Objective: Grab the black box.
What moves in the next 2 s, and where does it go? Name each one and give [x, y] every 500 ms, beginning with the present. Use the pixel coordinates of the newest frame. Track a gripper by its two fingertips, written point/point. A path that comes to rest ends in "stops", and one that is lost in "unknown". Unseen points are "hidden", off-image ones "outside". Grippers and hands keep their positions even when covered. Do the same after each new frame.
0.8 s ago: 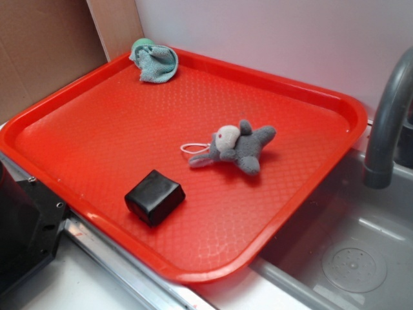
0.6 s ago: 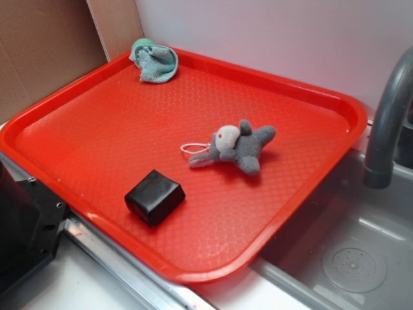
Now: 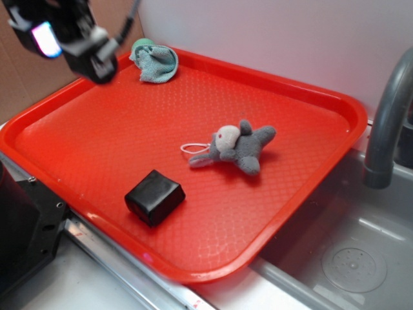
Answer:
black box: [155, 198] [155, 198] [156, 196] [160, 192] [160, 185]
robot's right gripper: [71, 46]/[111, 64] [130, 145]/[172, 178] [131, 176]/[167, 212] [148, 174]/[180, 206] [137, 150]/[164, 178]

